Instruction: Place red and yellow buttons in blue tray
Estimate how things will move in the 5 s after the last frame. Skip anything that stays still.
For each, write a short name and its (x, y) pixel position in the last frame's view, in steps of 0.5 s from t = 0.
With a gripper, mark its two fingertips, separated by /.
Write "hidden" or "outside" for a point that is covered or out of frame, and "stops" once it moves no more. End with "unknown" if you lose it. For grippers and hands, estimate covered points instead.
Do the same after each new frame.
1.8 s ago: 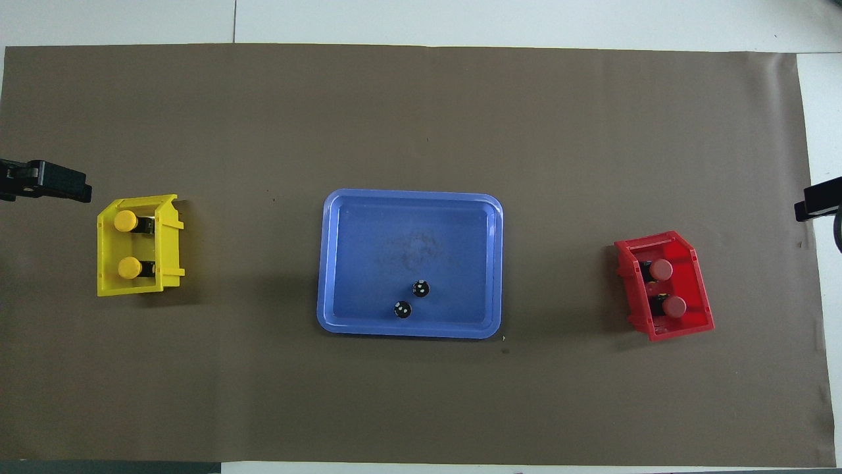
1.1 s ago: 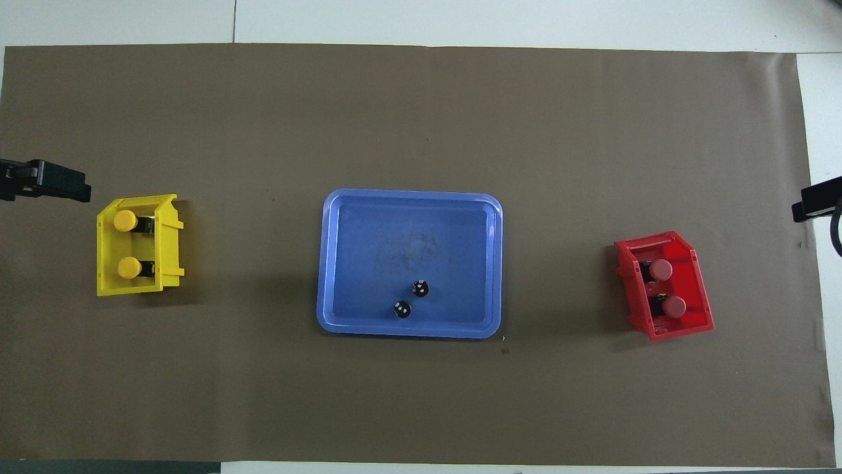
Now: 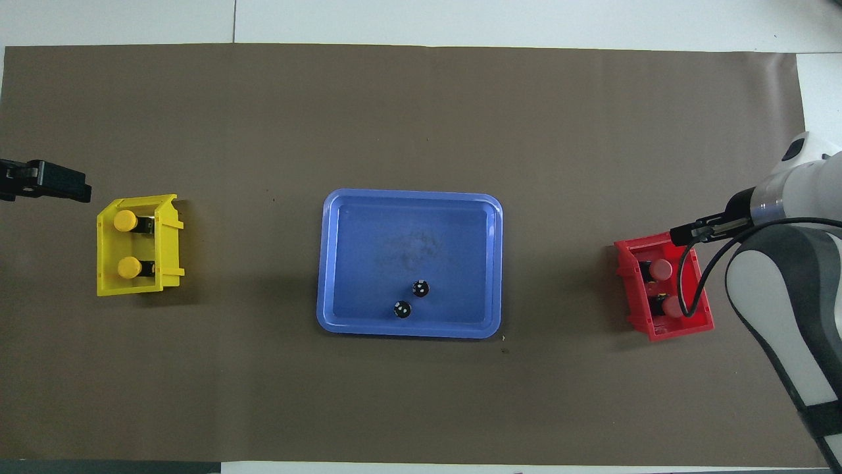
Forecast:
red button: (657, 270) (657, 270) (657, 270) (657, 270) (657, 270) (669, 258) (688, 240) (576, 232) (446, 225) hidden hidden
robot's left gripper: (81, 193)/(10, 192) (81, 193)/(10, 192) (81, 193)/(10, 192) (92, 196)/(21, 194) (86, 202)/(14, 200) (73, 204)/(1, 205) (72, 214)/(3, 215) (98, 209)/(37, 211) (127, 210)/(84, 212) (135, 210)/(98, 212) (143, 217)/(109, 219)
robot's right gripper: (713, 227)/(676, 236) (687, 245)/(656, 254) (679, 252)/(648, 261) (674, 259)/(644, 267) (670, 261)/(646, 268) (670, 258)/(650, 264) (704, 231)/(681, 237) (584, 199)/(558, 200) (450, 211)/(427, 211) (430, 227)/(408, 227) (432, 232)/(410, 233)

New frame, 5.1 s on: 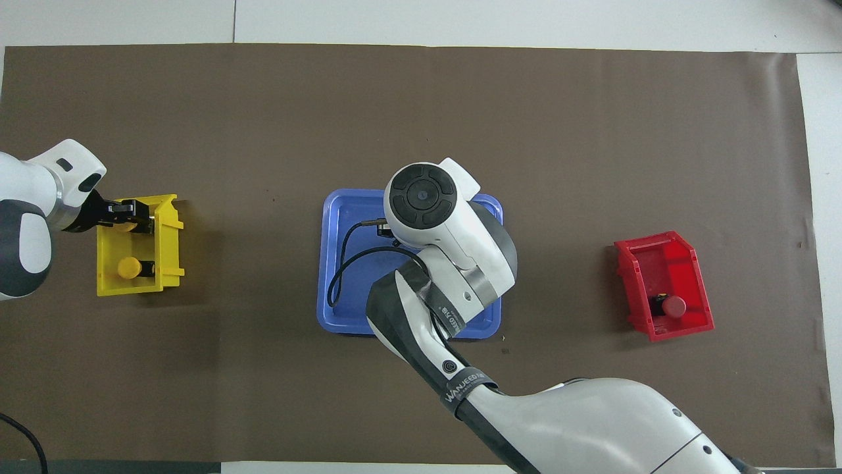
red button: (670, 305) (670, 305) hidden (670, 305) (670, 305) (670, 305) (670, 305) (670, 305) (670, 305) (674, 296) (689, 266)
yellow button: (133, 222) (131, 219) (117, 202) (327, 220) (370, 228) (385, 236) stops
robot's left gripper: (144, 218)/(111, 221) (135, 214)/(113, 216) (127, 176)/(101, 180) (334, 210)/(311, 215) (375, 220)/(354, 224) (391, 228)/(370, 233) (396, 228)/(358, 236) (310, 208)/(257, 219) (122, 184)/(58, 190) (104, 182)/(39, 185) (90, 179)/(26, 184)
robot's right gripper: (436, 233)/(408, 233) (482, 204)/(441, 205) (661, 222)/(613, 227) (715, 283)/(674, 289) (694, 294)/(658, 300) (695, 295)/(660, 303) (699, 297)/(664, 304) (694, 298)/(660, 306) (690, 300)/(659, 307) (685, 299)/(664, 304) (718, 265)/(694, 271)

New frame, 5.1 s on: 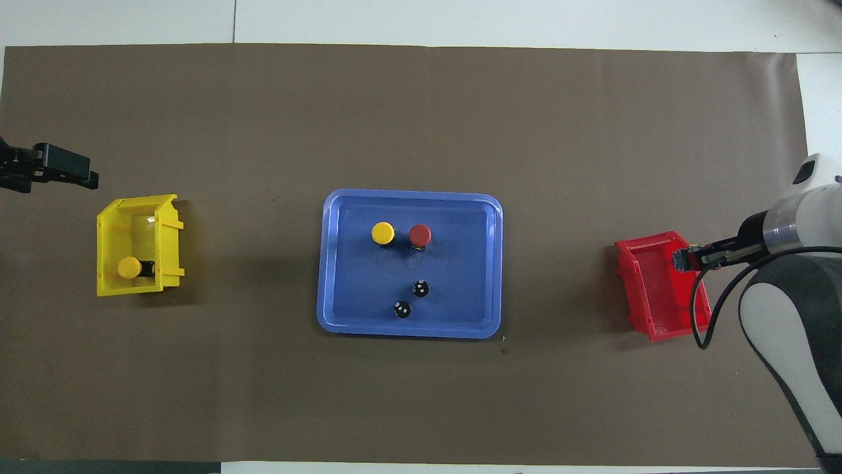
red button: (692, 261) (556, 219) (461, 214) (464, 225) stops
yellow button: (135, 267) (135, 267) (135, 267) (135, 267) (135, 267) (135, 267) (135, 267) (123, 235) (300, 234) (348, 237) (354, 237)
robot's left gripper: (90, 180)/(26, 184) (94, 181)/(31, 185) (115, 209)/(60, 211) (130, 241)/(94, 244) (143, 257)/(109, 260) (146, 266)/(113, 269) (140, 261)/(119, 263) (108, 233)/(83, 237) (325, 223)/(302, 228) (361, 227)/(341, 231) (362, 227)/(341, 231)
robot's right gripper: (717, 251)/(693, 258) (536, 199)/(510, 199) (480, 203)/(458, 204) (480, 217)/(459, 219) (485, 222)/(460, 225) (552, 185)/(496, 185) (696, 171)/(627, 161) (823, 182)/(744, 177) outside/(803, 213) outside/(799, 219) outside/(794, 220)

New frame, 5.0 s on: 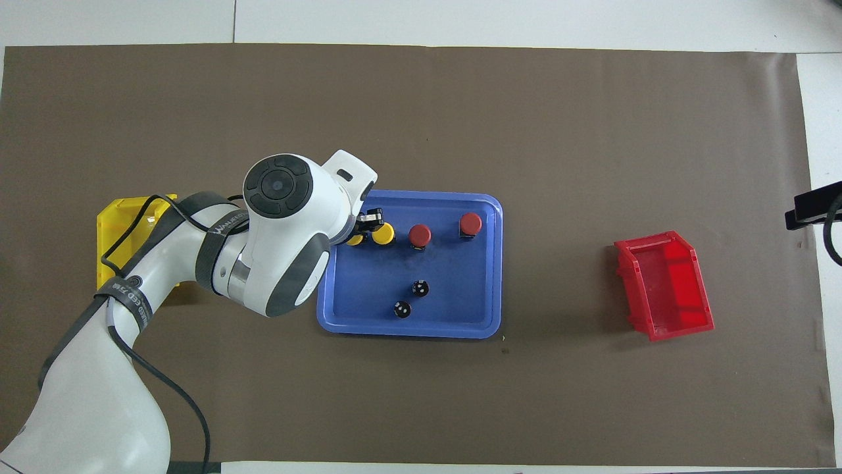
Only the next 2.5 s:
robot's left gripper: (362, 227)/(341, 231) (360, 226)/(339, 230) (354, 223)/(316, 231) (233, 216)/(178, 222) (103, 202)/(35, 207) (103, 200)/(36, 201)

